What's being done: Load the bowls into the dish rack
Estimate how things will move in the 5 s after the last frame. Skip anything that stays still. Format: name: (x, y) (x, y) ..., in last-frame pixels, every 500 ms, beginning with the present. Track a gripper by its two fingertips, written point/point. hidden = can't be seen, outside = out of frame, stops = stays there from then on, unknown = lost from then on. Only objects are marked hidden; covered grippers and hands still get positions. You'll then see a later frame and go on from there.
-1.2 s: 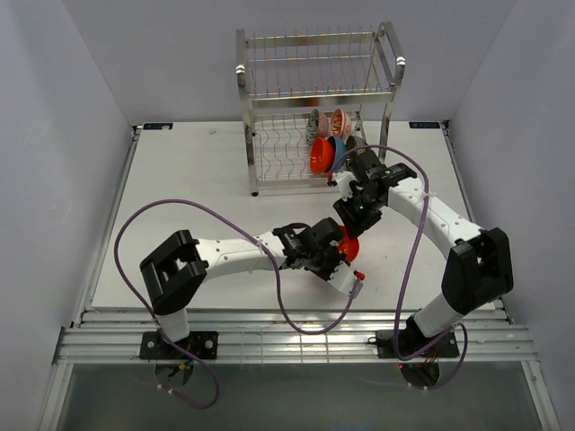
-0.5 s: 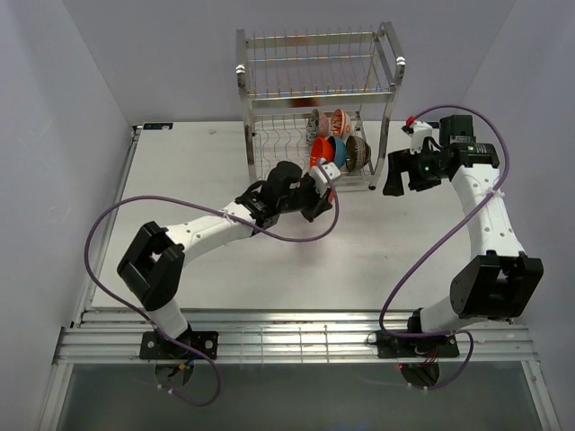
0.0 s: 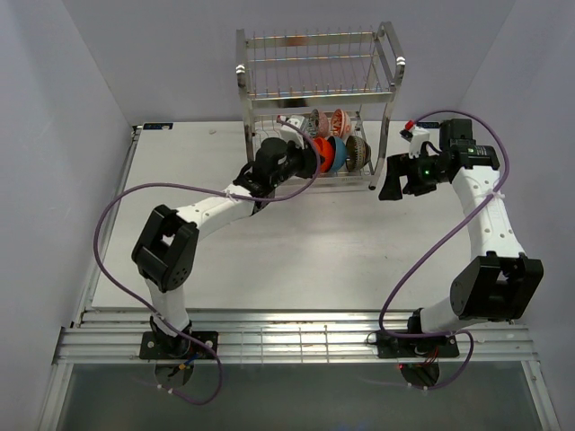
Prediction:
small orange bowl: (303, 160) (310, 161) (313, 152) (311, 151) (311, 153) (308, 154) (306, 157) (306, 157) (306, 156) (303, 155) (300, 156)
robot's left gripper: (323, 158)/(325, 159) (319, 159)/(321, 159) (321, 150)/(323, 150) (320, 146)/(322, 146) (319, 149)/(321, 148) (317, 148)/(318, 148) (313, 154)/(315, 154) (313, 153)/(314, 152) (314, 151)/(315, 151) (311, 151)/(314, 150) (305, 153)/(312, 151)

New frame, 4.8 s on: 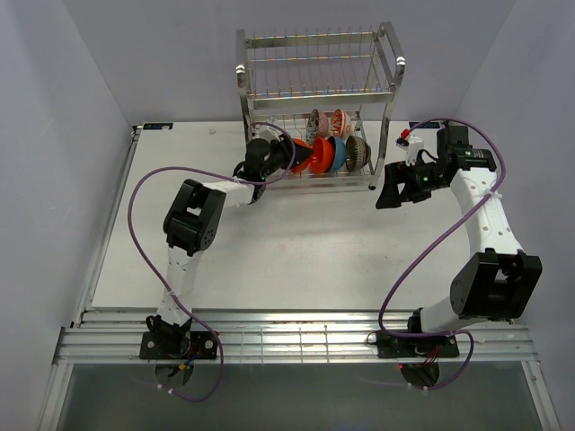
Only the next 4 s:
robot's left gripper: (308, 152)/(312, 151) (301, 155)/(315, 151) (295, 157)/(313, 155) (291, 157)/(313, 157) (289, 153)/(313, 156) (285, 152)/(310, 158) (281, 152)/(307, 160) (293, 178)/(314, 195) (261, 193)/(280, 211)
robot's right gripper: (377, 206)/(397, 200) (376, 208)/(397, 203) (376, 209)/(396, 203) (376, 211)/(396, 205) (375, 213)/(394, 208) (375, 212)/(393, 206) (375, 212)/(394, 206) (377, 212)/(397, 205) (384, 227)/(406, 218)

